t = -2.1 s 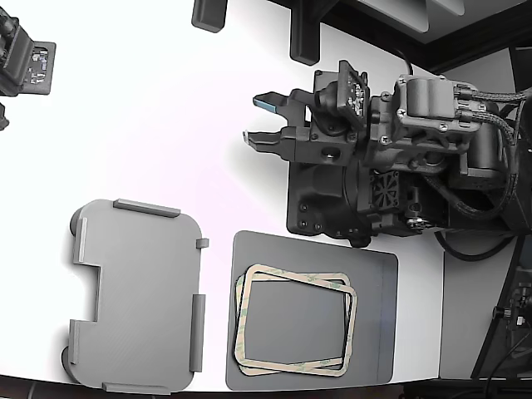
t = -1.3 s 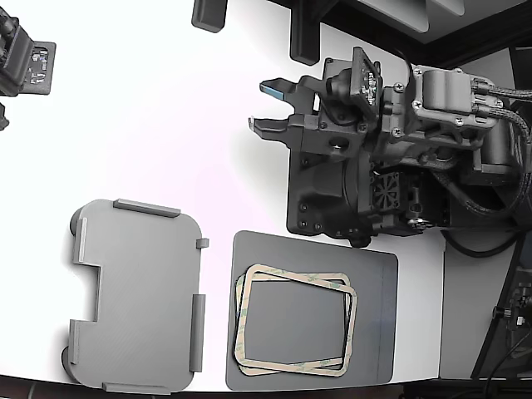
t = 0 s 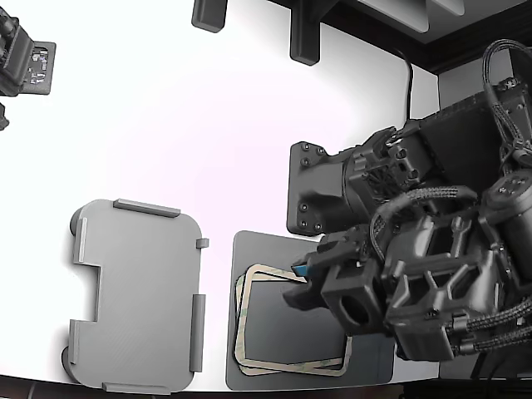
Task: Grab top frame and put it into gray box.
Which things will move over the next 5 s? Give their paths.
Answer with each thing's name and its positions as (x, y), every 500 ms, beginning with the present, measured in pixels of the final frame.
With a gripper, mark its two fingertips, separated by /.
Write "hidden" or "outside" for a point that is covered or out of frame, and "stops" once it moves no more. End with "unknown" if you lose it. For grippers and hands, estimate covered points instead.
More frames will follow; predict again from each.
black robot gripper: (292, 268)/(283, 296) (314, 321)/(311, 354) (324, 347)/(322, 380) (324, 355)/(321, 386) (323, 360)/(320, 387) (322, 364)/(319, 389) (319, 365)/(316, 388) (317, 364)/(313, 387) (314, 364)/(311, 384) (314, 365)/(311, 382) (319, 371)/(316, 381)

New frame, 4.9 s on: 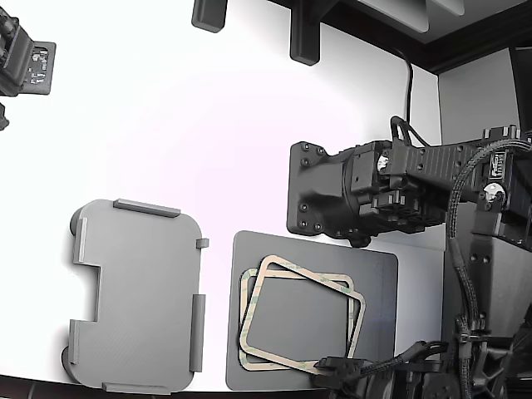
tan rectangular frame: (303, 320) (313, 337) (294, 357) (281, 366) (166, 315) (147, 301) (146, 302) (145, 301) (143, 298) stops
black robot gripper: (315, 367)/(313, 377) (334, 387)/(332, 394) outside (248, 318)/(249, 329) (193, 241)/(190, 249) (194, 260)/(192, 267) (194, 264)/(192, 270) (193, 263)/(191, 270) (190, 260)/(188, 266) stops

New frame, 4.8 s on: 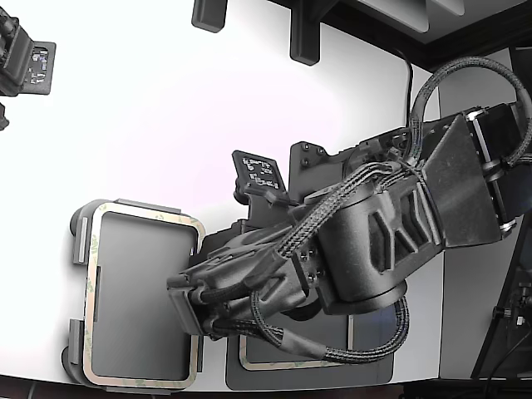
black robot gripper: (190, 259)/(189, 265) (189, 259)/(188, 265) (189, 259)/(187, 265) (188, 257)/(186, 263) (186, 255)/(185, 263) (185, 252)/(182, 263) (183, 249)/(180, 263) (174, 227)/(167, 241) (173, 177)/(162, 194) (224, 94)/(212, 127) (247, 101)/(239, 137)

